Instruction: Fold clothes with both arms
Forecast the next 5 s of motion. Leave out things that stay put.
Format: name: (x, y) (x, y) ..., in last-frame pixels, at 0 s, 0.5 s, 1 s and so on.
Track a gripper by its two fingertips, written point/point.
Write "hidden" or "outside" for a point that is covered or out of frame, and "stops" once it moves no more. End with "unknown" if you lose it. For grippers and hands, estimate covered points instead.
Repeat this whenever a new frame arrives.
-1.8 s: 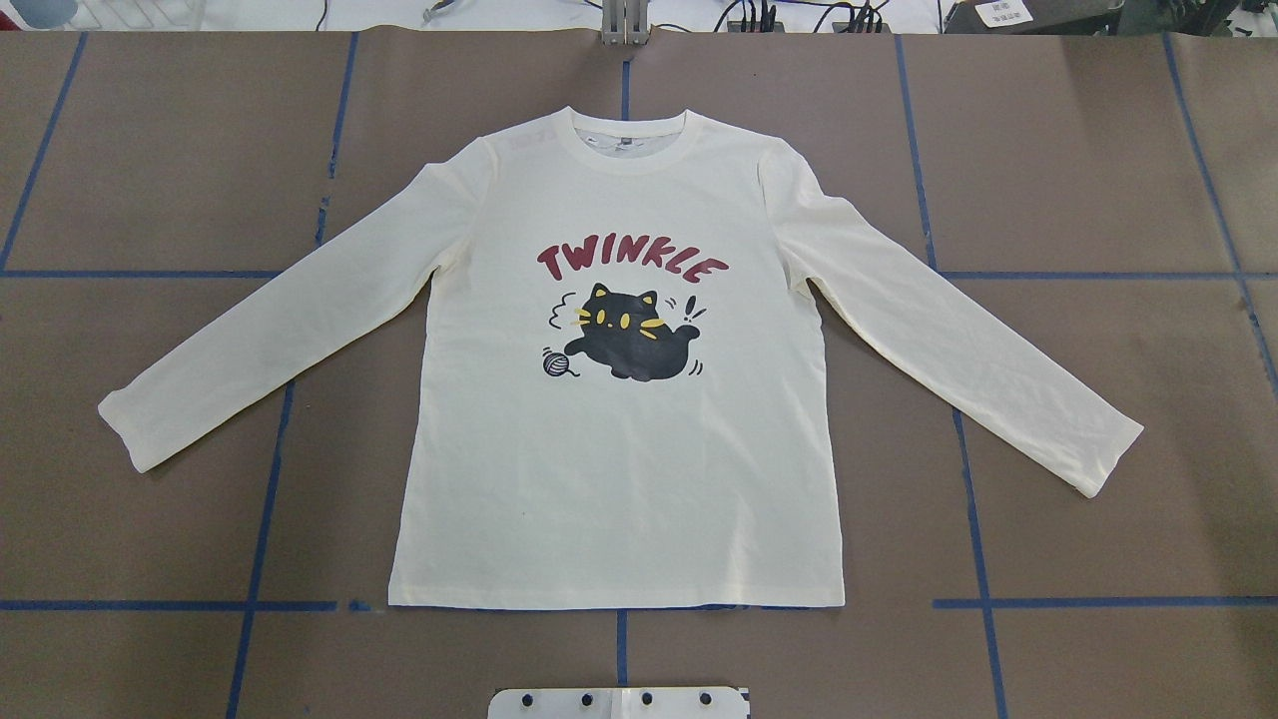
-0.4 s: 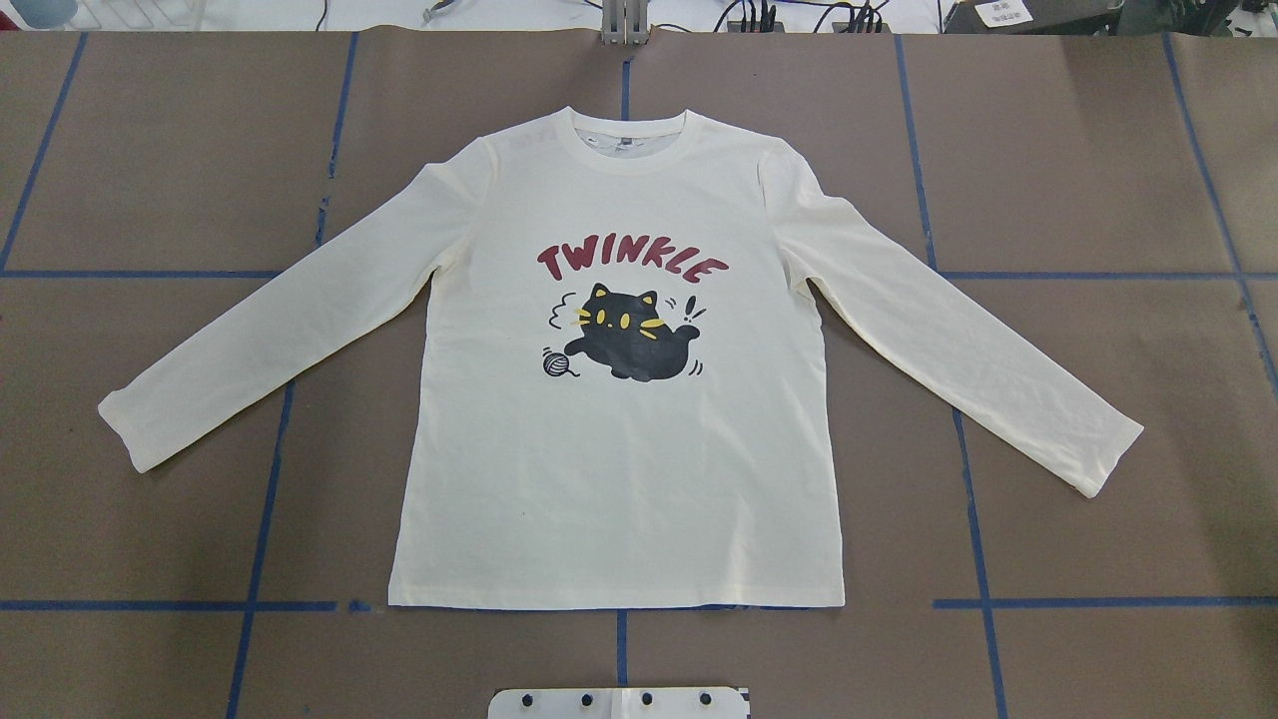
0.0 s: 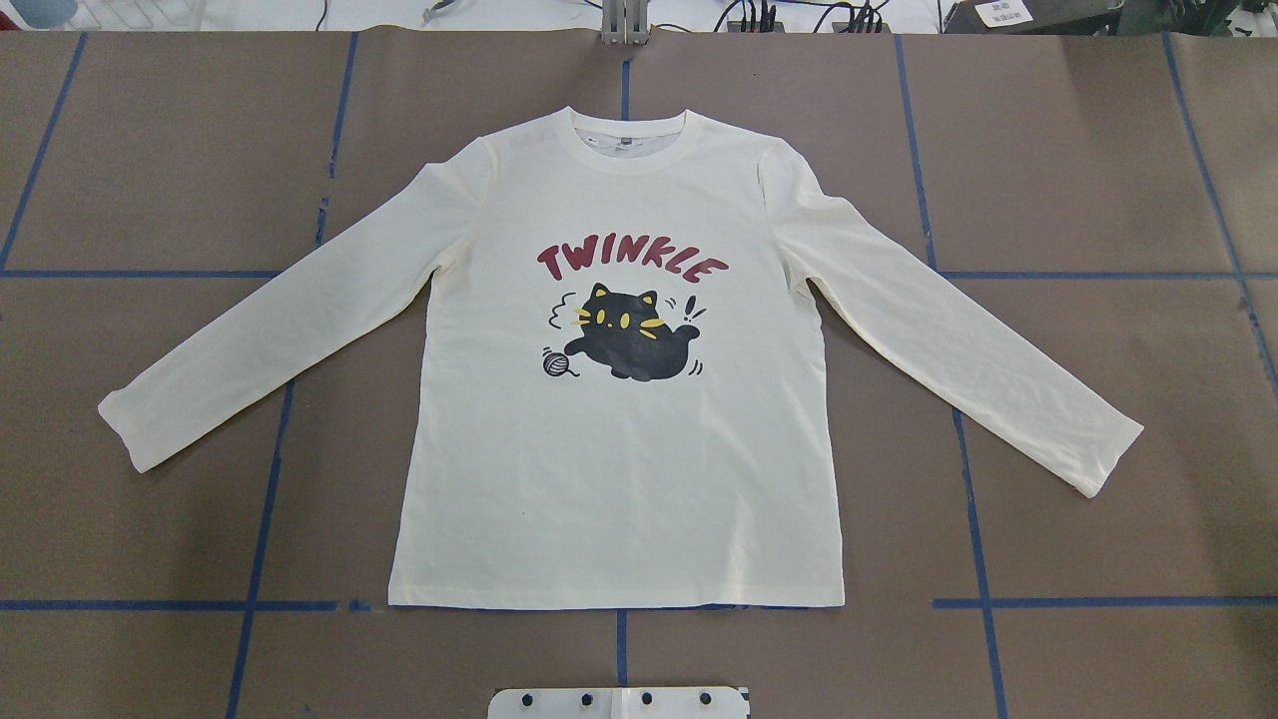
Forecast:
white long-sleeve cat shirt: (621, 359) (621, 359) (621, 359) (621, 359) (621, 359) (621, 359) (621, 359) (614, 359) (605, 359) (588, 359) (582, 359)
robot's right gripper: outside (1232, 362)/outside (1139, 397)/(1188, 402) (1119, 421)/(1167, 423) (1113, 425)/(1156, 427) (1113, 426)/(1147, 427) (1117, 422)/(1123, 422) (1099, 393)/(1100, 393) (975, 270)/(976, 270) (774, 134)/(775, 134) (572, 155)/(573, 155)

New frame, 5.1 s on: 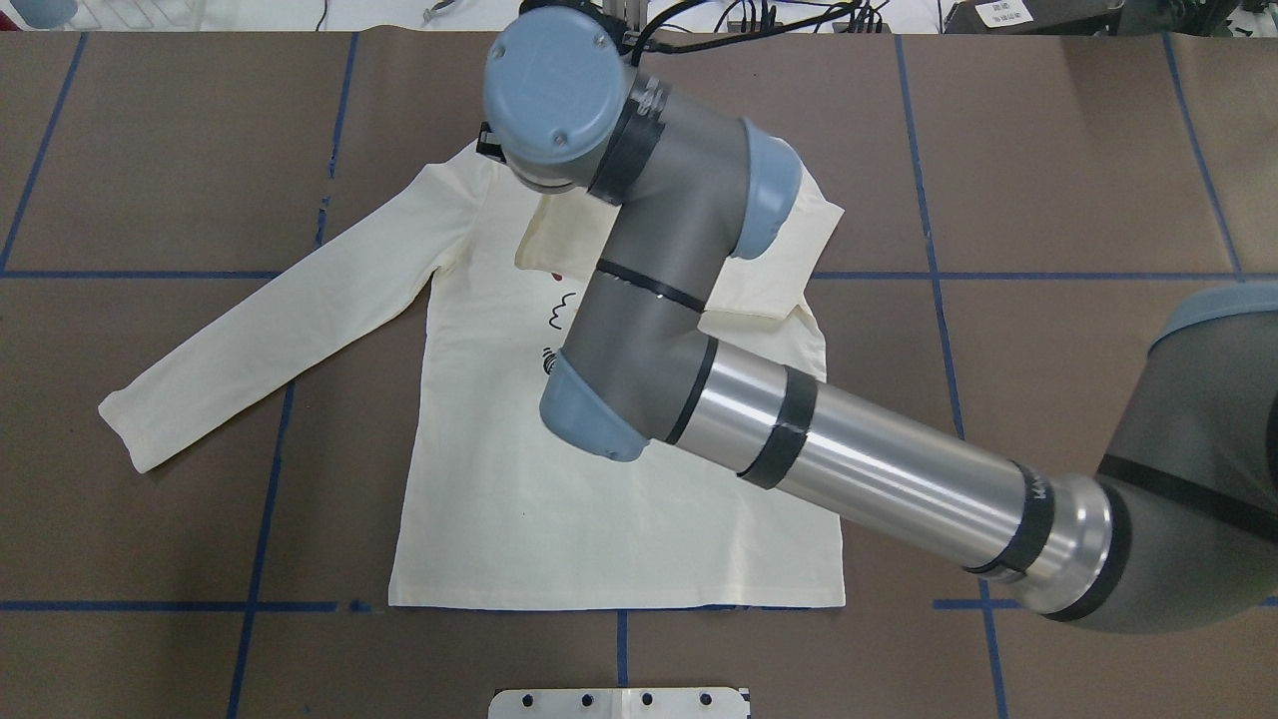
robot's left gripper: outside outside outside outside outside (33, 387)/(93, 424) (73, 438)/(136, 476) (101, 456)/(148, 486) (111, 456)/(155, 484) (124, 458)/(158, 479) (132, 459)/(153, 472)
robot's right gripper: (548, 170)/(550, 170) (451, 198)/(470, 206) (433, 144)/(509, 175) (635, 114)/(716, 131) (927, 142)/(1008, 133) (1196, 222)/(1272, 199) outside outside stops

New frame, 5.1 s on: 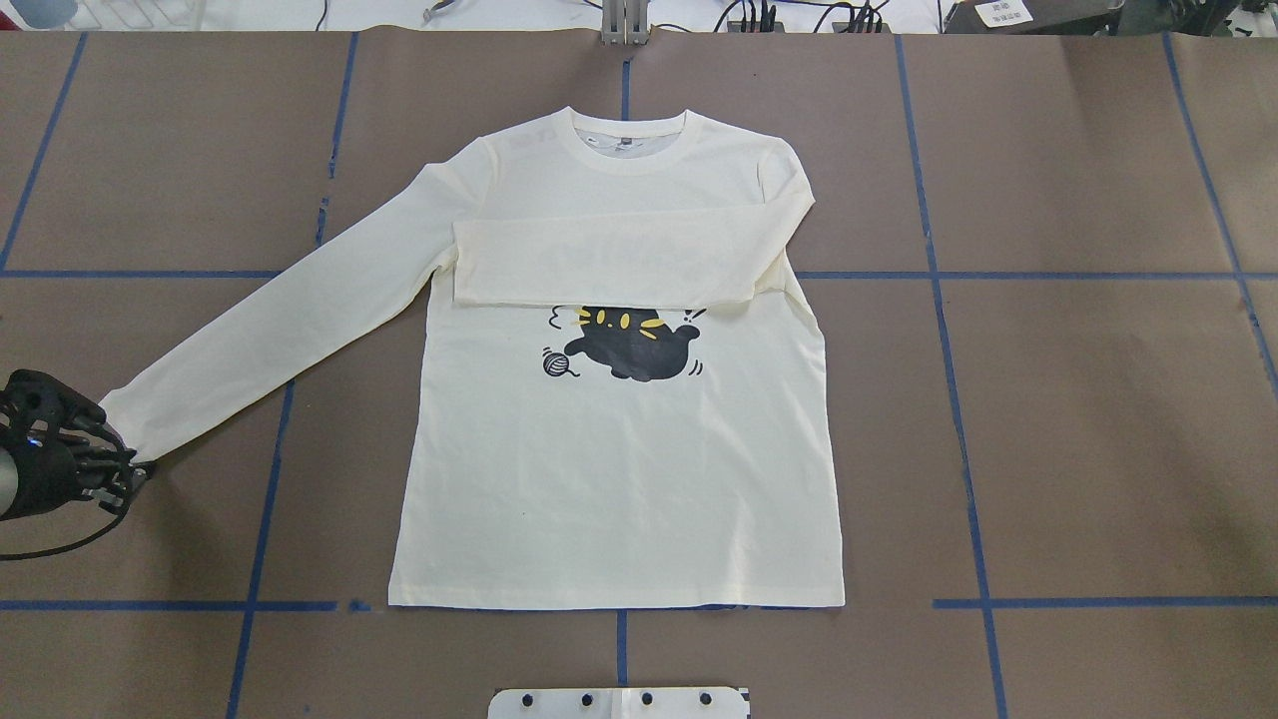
white long-sleeve cat shirt: (577, 364) (583, 364) (595, 364) (612, 365) stops
robot's left gripper: (132, 456)/(152, 469) (143, 411)/(145, 413) (251, 303)/(253, 304) (453, 175)/(456, 176) (677, 190)/(679, 190) (731, 254)/(738, 255) (754, 250)/(820, 255) (660, 210)/(739, 232) (452, 162)/(525, 202) (291, 126)/(362, 176) (266, 121)/(335, 172)
robot's right gripper: outside outside outside outside outside outside outside (1244, 230)/outside (984, 210)/(1063, 197) (761, 226)/(841, 219) (653, 235)/(723, 232)

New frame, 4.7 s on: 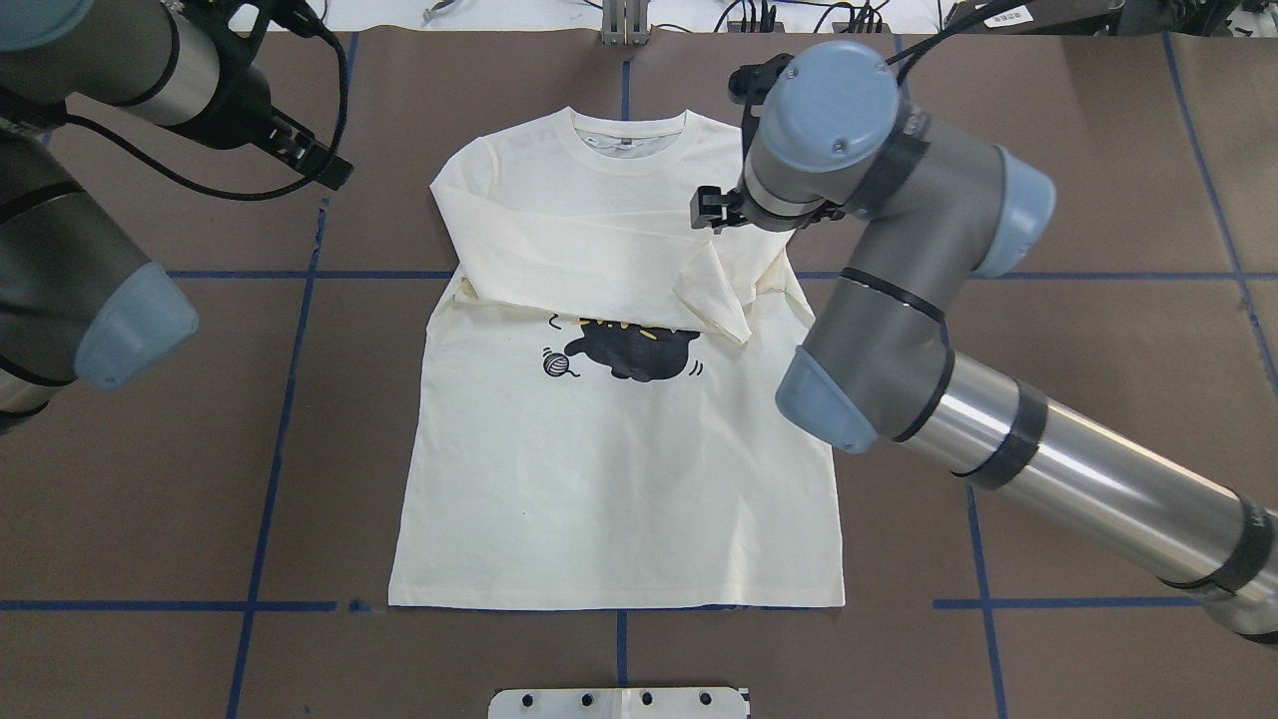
robot's left gripper: (275, 121)/(344, 173) (266, 121)/(335, 173) (266, 122)/(335, 173) (266, 124)/(335, 174) (265, 124)/(336, 173) (269, 126)/(341, 172) (271, 126)/(343, 172) (277, 134)/(351, 177) (345, 235)/(422, 259) (379, 382)/(457, 389) (391, 523)/(455, 520)
robot's right gripper: (715, 226)/(794, 221) (645, 245)/(714, 241) (650, 276)/(710, 269) (660, 286)/(708, 278) (689, 277)/(693, 276) (738, 247)/(740, 246) (791, 224)/(793, 223) (739, 228)/(799, 215) (774, 286)/(850, 288) (852, 413)/(928, 432) (880, 485)/(954, 509)

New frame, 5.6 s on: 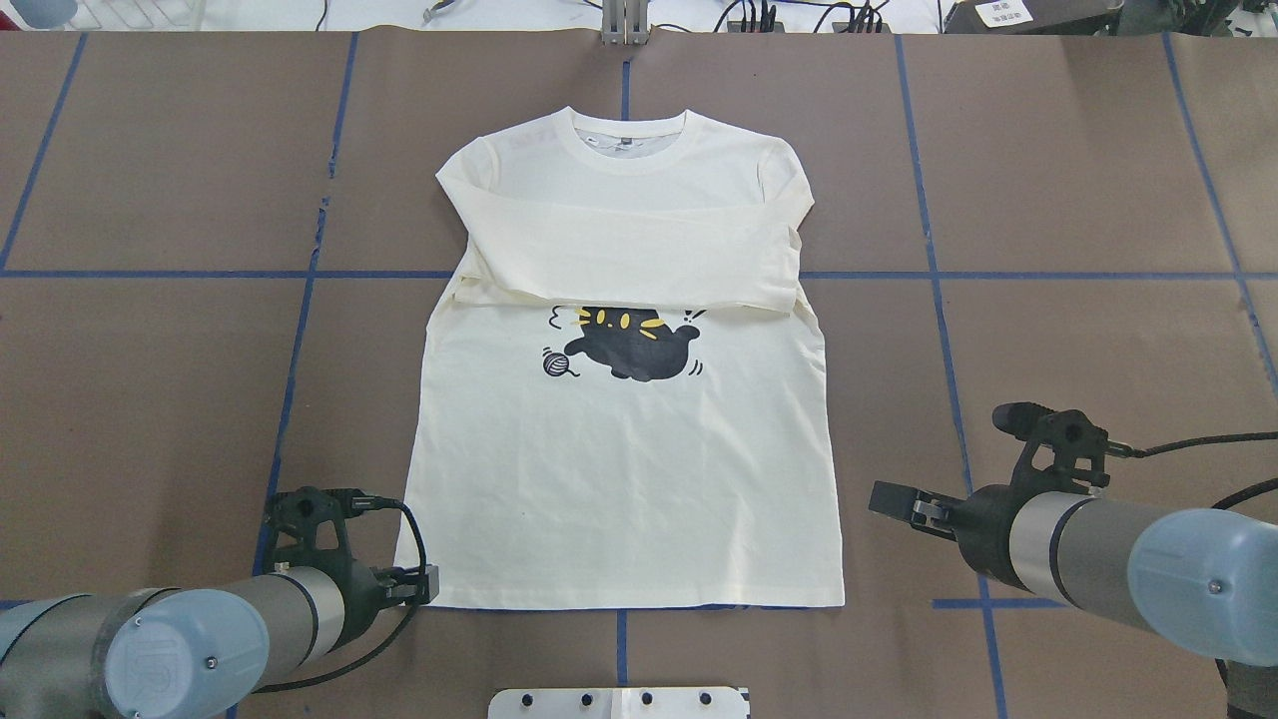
robot's left gripper: (379, 575)/(431, 572) (376, 578)/(422, 576) (384, 581)/(418, 580) (393, 591)/(417, 590) (406, 592)/(408, 592) (410, 591)/(412, 591) (420, 592)/(423, 592) stops
robot's right gripper: (875, 499)/(950, 523) (873, 500)/(948, 525) (873, 501)/(948, 525) (873, 500)/(948, 525) (873, 501)/(949, 525) (849, 531)/(919, 556) (814, 562)/(875, 587) (816, 572)/(875, 595) (817, 588)/(870, 607) (835, 601)/(842, 604) (836, 596)/(837, 596)

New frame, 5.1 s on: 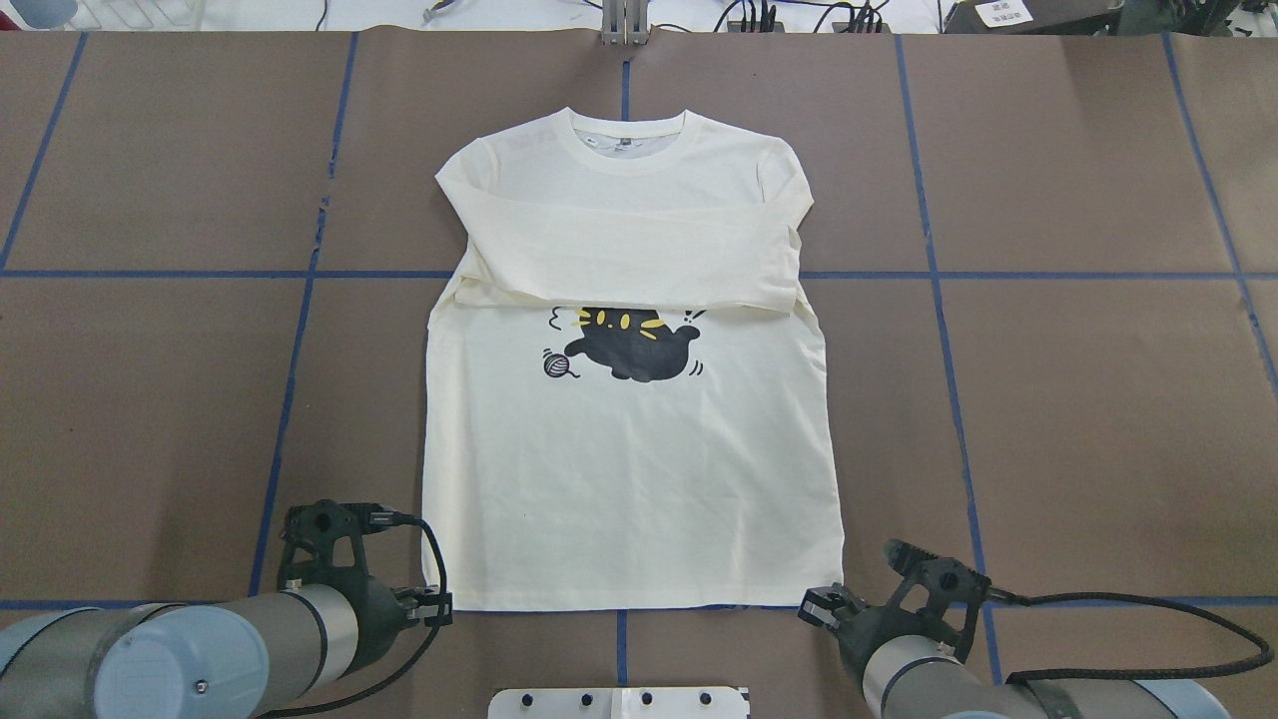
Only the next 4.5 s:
white long-sleeve cat shirt: (627, 367) (627, 449) (624, 461) (617, 395) (616, 372) (613, 359) stops
robot's left gripper: (431, 594)/(434, 594) (392, 628)/(395, 628) (321, 634)/(324, 634) (327, 427)/(330, 428) (359, 302)/(362, 302) (390, 252)/(392, 252) (406, 240)/(409, 240) (422, 249)/(424, 250) (411, 253)/(451, 262) (391, 336)/(458, 351)
robot's right gripper: (837, 593)/(838, 593) (883, 626)/(884, 626) (937, 616)/(938, 616) (913, 478)/(914, 478) (852, 345)/(853, 346) (825, 272)/(826, 272) (817, 261)/(818, 261) (814, 272)/(819, 274) (785, 272)/(825, 281) (789, 271)/(864, 281)

